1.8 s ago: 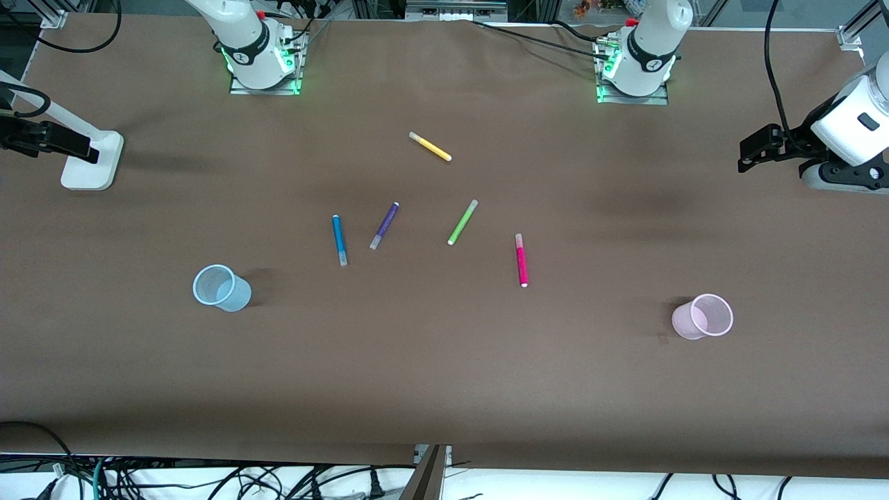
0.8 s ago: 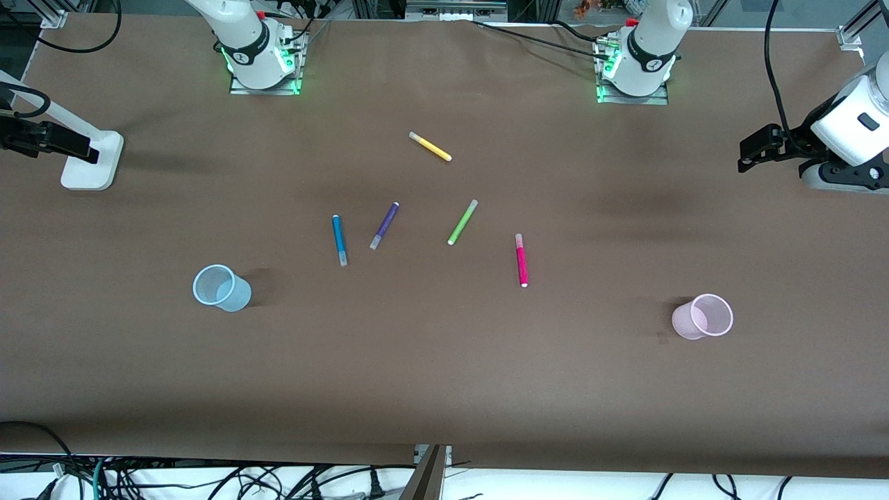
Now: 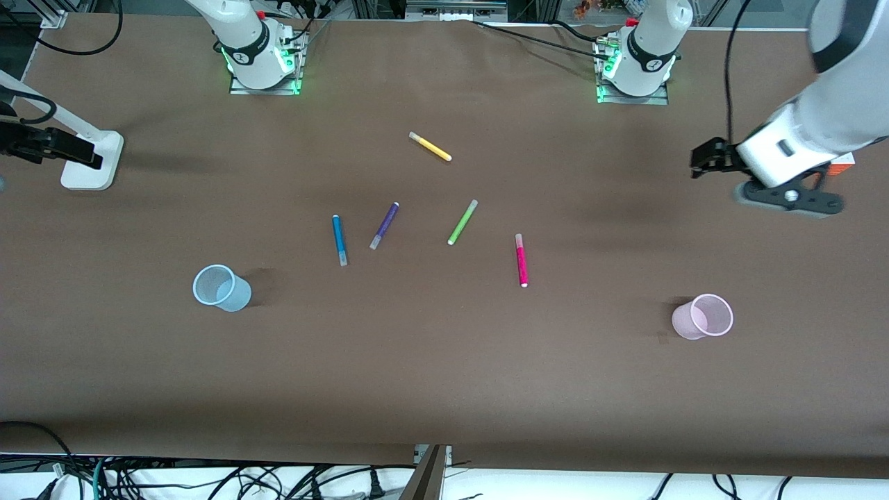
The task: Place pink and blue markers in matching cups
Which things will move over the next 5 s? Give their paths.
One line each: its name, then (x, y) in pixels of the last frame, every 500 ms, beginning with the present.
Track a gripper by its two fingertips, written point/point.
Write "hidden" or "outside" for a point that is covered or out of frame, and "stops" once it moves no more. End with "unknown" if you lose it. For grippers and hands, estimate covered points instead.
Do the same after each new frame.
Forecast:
robot's left gripper: (694, 173)/(747, 182) (606, 180)/(651, 197) (539, 214)/(578, 225) (511, 219)/(544, 227) (506, 233)/(535, 237) (508, 237)/(525, 239) (515, 242)/(521, 242) (527, 241)/(533, 242) (595, 231)/(602, 232) (676, 236)/(683, 239) (736, 253)/(742, 258)
robot's right gripper: (43, 159)/(98, 164) (106, 190)/(156, 191) (190, 239)/(237, 233) (253, 264)/(294, 256) (299, 254)/(336, 247) (324, 250)/(359, 240) (325, 258)/(357, 249) (336, 258)/(348, 255) (316, 276)/(323, 274) (270, 283)/(276, 279) (243, 281)/(249, 276)

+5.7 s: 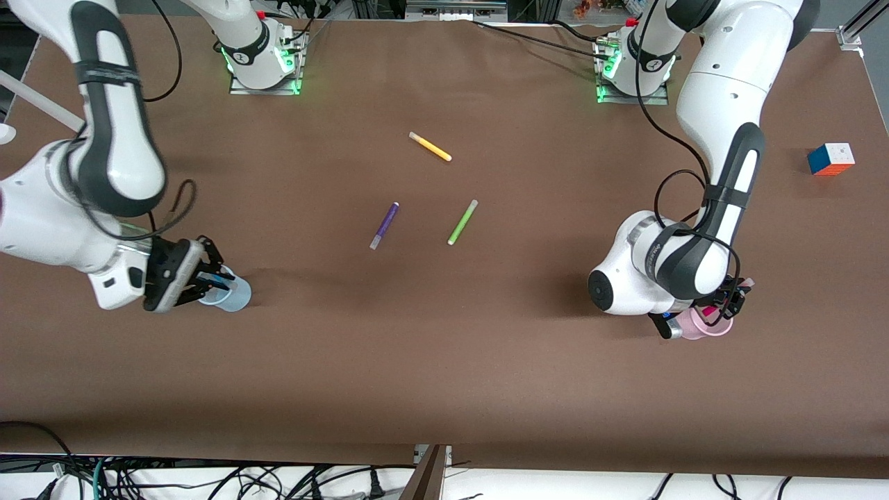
pink marker: (722, 301) (713, 316) stops
robot's left gripper: (742, 281)/(747, 287) (730, 270)/(754, 298) (720, 251)/(768, 274) (717, 228)/(772, 238) (718, 210)/(773, 221) (721, 192)/(777, 200) (718, 163)/(772, 170) stops
robot's right gripper: (226, 287)/(230, 279) (221, 290)/(224, 282) (215, 283)/(217, 276) (214, 282)/(216, 274) (221, 285)/(223, 278) (212, 299)/(220, 269) (183, 308)/(198, 270) (159, 290)/(185, 269) (117, 247)/(157, 241) (94, 198)/(146, 202) (77, 156)/(131, 160)

